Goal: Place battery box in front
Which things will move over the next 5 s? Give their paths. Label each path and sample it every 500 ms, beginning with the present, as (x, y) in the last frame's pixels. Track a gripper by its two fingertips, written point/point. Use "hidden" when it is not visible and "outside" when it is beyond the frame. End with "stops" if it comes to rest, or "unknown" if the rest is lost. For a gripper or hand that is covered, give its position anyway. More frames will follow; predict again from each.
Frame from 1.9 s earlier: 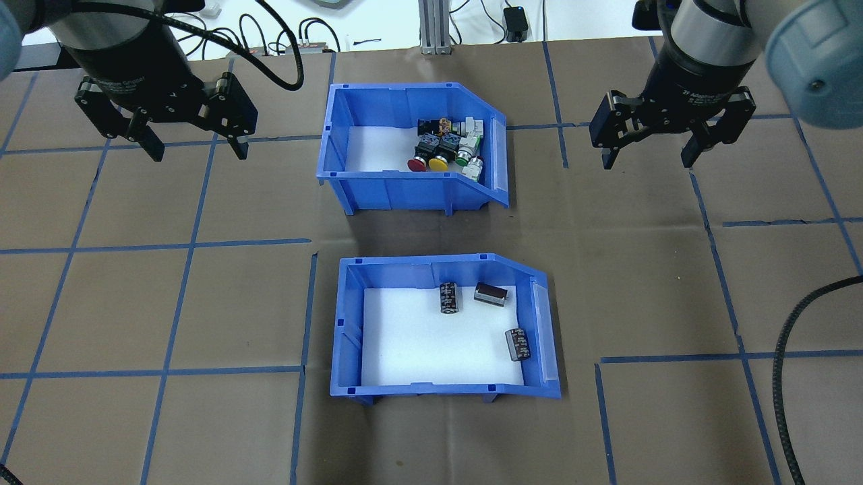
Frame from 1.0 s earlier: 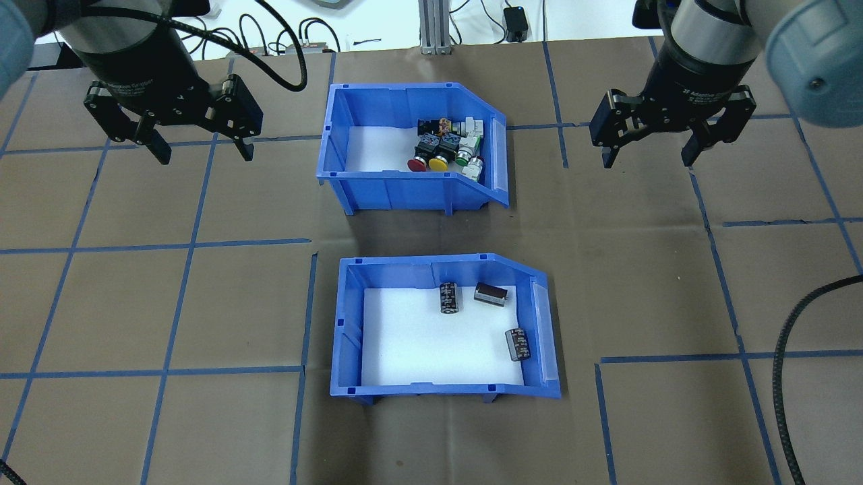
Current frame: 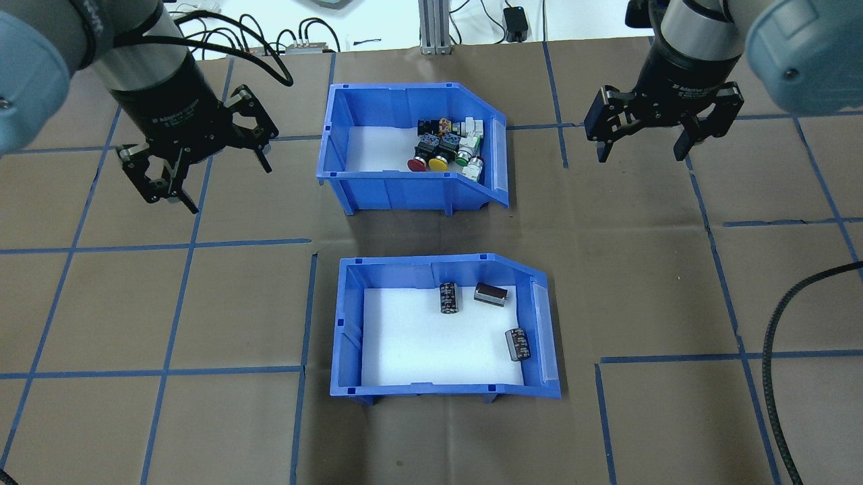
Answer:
blue bin with black batteries: (442, 327) (442, 327) (442, 327) (442, 327) (442, 327) (442, 327) (442, 327) (442, 327) (435, 314) (401, 272) (394, 206)
blue bin with coloured push buttons: (413, 147) (413, 147) (413, 147) (413, 147) (413, 147) (413, 147) (413, 147) (413, 147) (443, 116) (529, 82) (617, 89)
left gripper: (194, 212)/(268, 171) (244, 250)/(307, 201) (308, 343)/(335, 268) (359, 402)/(364, 314) (392, 441)/(393, 348) (404, 457)/(404, 363) (412, 444)/(411, 355) (415, 427)/(414, 358) (406, 396)/(406, 368) (367, 344)/(367, 325) (361, 267)/(361, 252)
right gripper: (601, 162)/(680, 160) (574, 134)/(645, 127) (469, 132)/(517, 104) (404, 147)/(426, 103) (389, 191)/(394, 137) (383, 209)/(383, 151) (383, 203)/(383, 151) (383, 188)/(383, 168) (414, 157)/(414, 141) (505, 121)/(505, 105) (612, 127)/(610, 111)

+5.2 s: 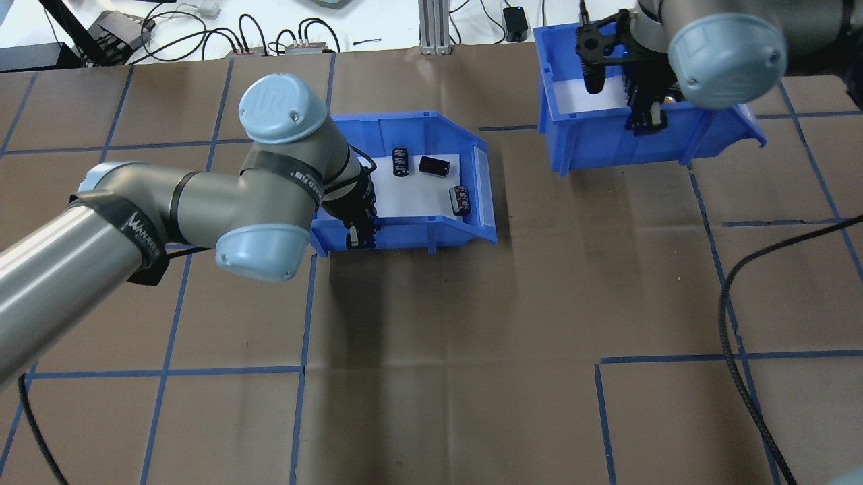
blue bin with black batteries: (395, 182) (416, 151) (443, 124) (452, 125) stops
blue bin with coloured push buttons: (645, 96) (670, 119) (692, 163) (690, 197) (660, 241) (610, 273) (558, 285) (507, 288) (491, 289) stops
left gripper: (363, 240)/(363, 225) (384, 204)/(384, 190) (417, 170)/(416, 148) (413, 165)/(417, 122) (327, 164)/(365, 120) (238, 171)/(309, 149) (189, 192)/(266, 191) (180, 220)/(258, 222) (179, 214)/(257, 218) (181, 208)/(258, 212) (184, 205)/(260, 209)
right gripper: (647, 133)/(645, 117) (683, 166)/(680, 150) (719, 220)/(715, 204) (720, 264)/(716, 246) (684, 316)/(681, 297) (617, 353)/(614, 334) (554, 371)/(554, 352) (498, 373)/(498, 354) (477, 374)/(477, 355) (476, 377)/(476, 348) (473, 378)/(474, 329)

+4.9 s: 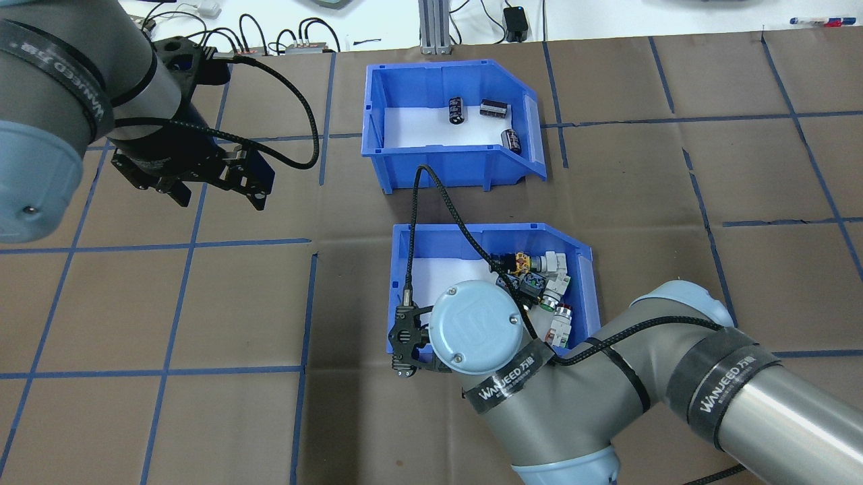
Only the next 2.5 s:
right gripper: (473, 381)/(473, 337) (472, 368)/(475, 302) (523, 291)/(548, 226) (579, 207)/(640, 164) (600, 164)/(675, 147) (597, 160)/(677, 159)

